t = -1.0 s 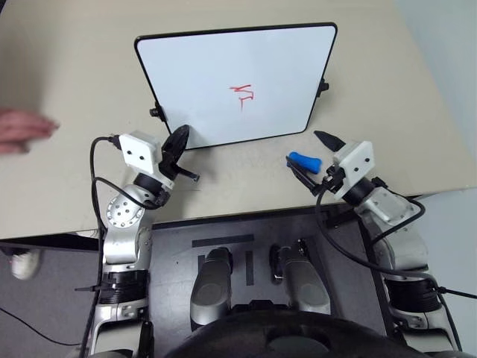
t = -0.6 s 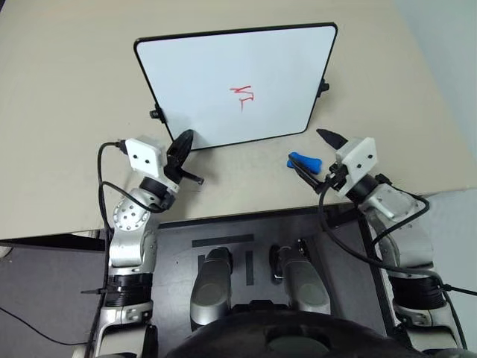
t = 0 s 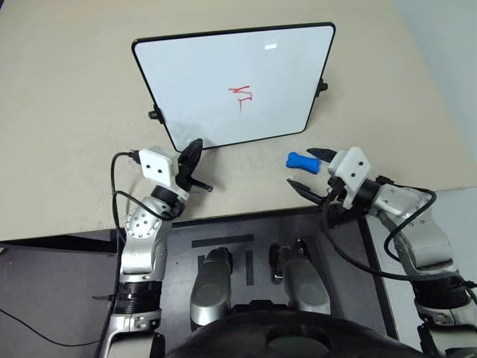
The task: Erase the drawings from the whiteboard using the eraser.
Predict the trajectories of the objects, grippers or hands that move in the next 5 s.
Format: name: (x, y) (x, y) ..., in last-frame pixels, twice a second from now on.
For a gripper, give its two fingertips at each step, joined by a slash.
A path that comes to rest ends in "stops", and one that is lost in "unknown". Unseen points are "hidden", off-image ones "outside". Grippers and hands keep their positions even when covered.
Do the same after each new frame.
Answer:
blue bone-shaped eraser: (304, 162) (304, 162) (306, 160) (289, 145) (268, 127) (247, 110) (245, 100) (241, 88) (238, 77) (242, 112) (269, 143)
right gripper: (287, 179)/(306, 150) (286, 183)/(302, 154) (294, 169)/(303, 155) (282, 150)/(286, 143) (262, 133)/(265, 126) (242, 116)/(244, 110) (239, 107)/(241, 100) (236, 96)/(237, 89) (232, 86)/(233, 78) (237, 119)/(238, 113) (264, 150)/(266, 144)

